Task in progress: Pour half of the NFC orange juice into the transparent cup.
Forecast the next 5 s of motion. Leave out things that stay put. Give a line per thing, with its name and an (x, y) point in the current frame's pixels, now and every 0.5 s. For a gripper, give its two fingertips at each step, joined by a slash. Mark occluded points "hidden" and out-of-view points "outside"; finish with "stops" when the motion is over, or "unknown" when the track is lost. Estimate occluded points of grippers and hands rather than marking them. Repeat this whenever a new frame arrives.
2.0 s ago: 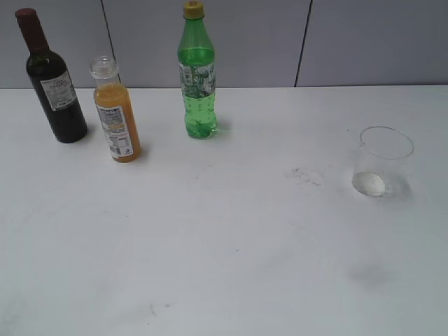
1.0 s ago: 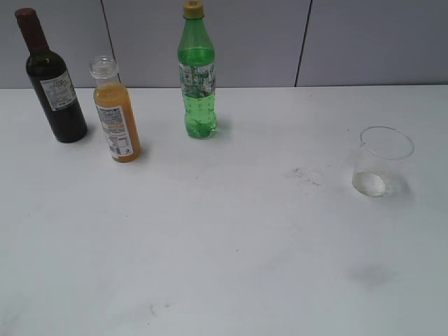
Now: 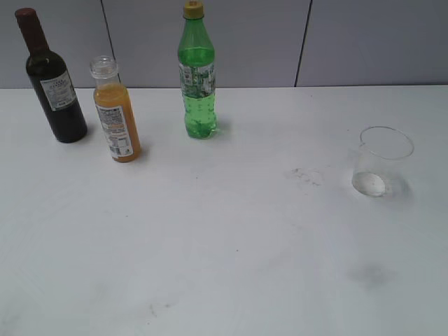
transparent cup: (379, 161) (379, 161) (379, 161) (379, 161) (379, 161) (378, 160) (378, 160) (378, 160) (377, 160) (365, 153) (339, 152)
robot's right gripper: outside outside (407, 142)/outside (381, 169)/(428, 165) (370, 192)/(414, 189) (363, 174)/(406, 169) (360, 158)/(402, 153) (350, 179)/(390, 175) (346, 170)/(384, 166) (349, 169)/(380, 166) (307, 170)/(331, 155)

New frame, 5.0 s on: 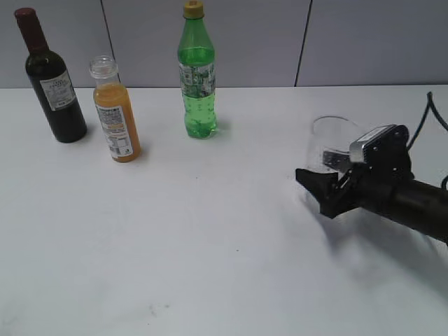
transparent cup: (332, 154) (244, 161) (186, 167) (178, 189) (173, 183) (158, 196) (143, 208) stops
robot's right gripper: (300, 174)/(323, 157) (211, 195)/(224, 164) (157, 198)/(170, 168) (153, 226)/(161, 192) (145, 221)/(152, 186) (117, 259)/(123, 219) (132, 251)/(141, 215) (139, 246)/(153, 205) (159, 246)/(172, 205) (184, 223)/(195, 186) (253, 101)/(278, 65)

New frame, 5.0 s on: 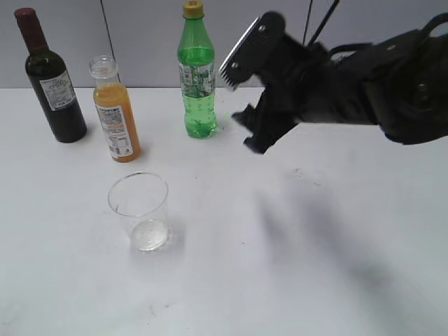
robot's right gripper: (241, 116)/(263, 79) (389, 28)/(437, 8) outside outside outside stops

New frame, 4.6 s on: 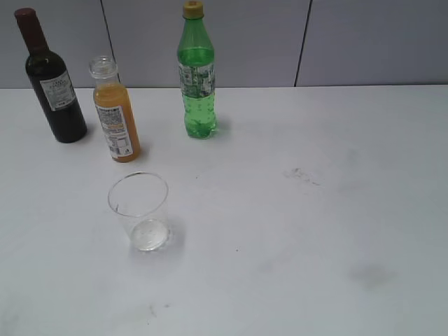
orange juice bottle: (115, 112) (115, 112) (115, 112) (115, 112) (115, 112) (115, 112) (115, 112) (115, 112) (116, 112) (114, 112) (92, 117)
robot's left gripper: outside outside outside outside outside (17, 96)/(56, 107) (72, 125)/(100, 140) (99, 124)/(126, 140) (124, 114)/(150, 129) (133, 112)/(151, 122) (103, 122)/(124, 130)

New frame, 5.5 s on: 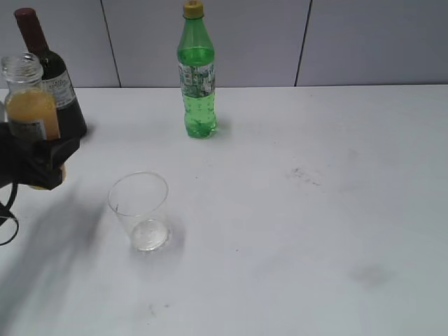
orange juice bottle: (35, 125) (20, 145) (36, 158) (39, 163) (46, 162) (52, 161) (54, 162) (56, 163) stops
robot's left gripper: (44, 126)/(72, 140) (18, 145)/(48, 166) (27, 150)/(51, 179) (28, 157)/(52, 186) (27, 152)/(47, 184) (39, 144)/(55, 177) (39, 142)/(53, 176) (38, 142)/(49, 177) (37, 143)/(47, 177) (35, 143)/(44, 178) (35, 143)/(42, 178)

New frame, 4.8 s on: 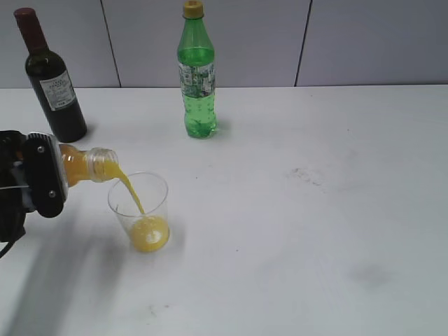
orange juice bottle: (54, 165) (54, 165) (53, 162) (53, 161) (53, 160) (54, 160) (54, 159) (53, 152) (54, 158) (47, 153) (29, 115)
robot's left gripper: (35, 143)/(42, 178) (35, 143)/(42, 178) (34, 143)/(42, 178) (32, 138)/(40, 173) (32, 137)/(40, 172) (33, 136)/(41, 172) (33, 134)/(38, 169) (27, 124)/(34, 159) (30, 130)/(38, 166) (34, 152)/(57, 181) (33, 113)/(69, 119)

